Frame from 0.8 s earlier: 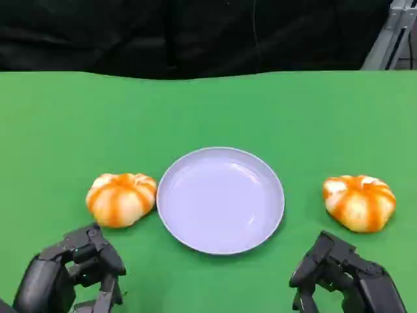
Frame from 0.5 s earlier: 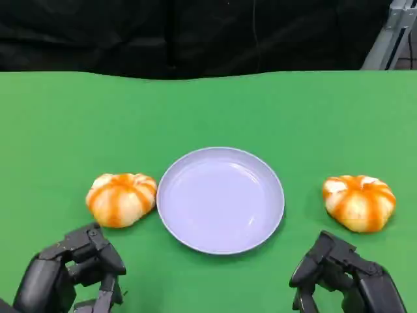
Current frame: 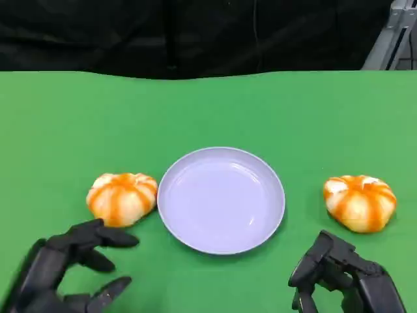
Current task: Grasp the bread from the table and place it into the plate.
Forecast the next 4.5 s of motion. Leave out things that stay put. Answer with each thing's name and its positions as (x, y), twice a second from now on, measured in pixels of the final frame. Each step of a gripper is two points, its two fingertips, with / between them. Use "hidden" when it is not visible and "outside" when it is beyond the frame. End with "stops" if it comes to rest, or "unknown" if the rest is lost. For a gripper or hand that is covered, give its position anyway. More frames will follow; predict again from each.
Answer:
orange striped bread bun: (121, 200) (121, 200) (121, 200) (121, 200) (115, 173) (147, 171) (189, 174) (214, 182) (213, 198) (212, 214)
left gripper: (130, 279)/(139, 241) (130, 254)/(139, 173) (129, 237)/(132, 183) (121, 223)/(134, 185) (118, 203)/(124, 163) (142, 200)/(156, 159) (174, 202)/(197, 160) (191, 204)/(218, 165) (186, 204)/(209, 175) (180, 204)/(200, 185)

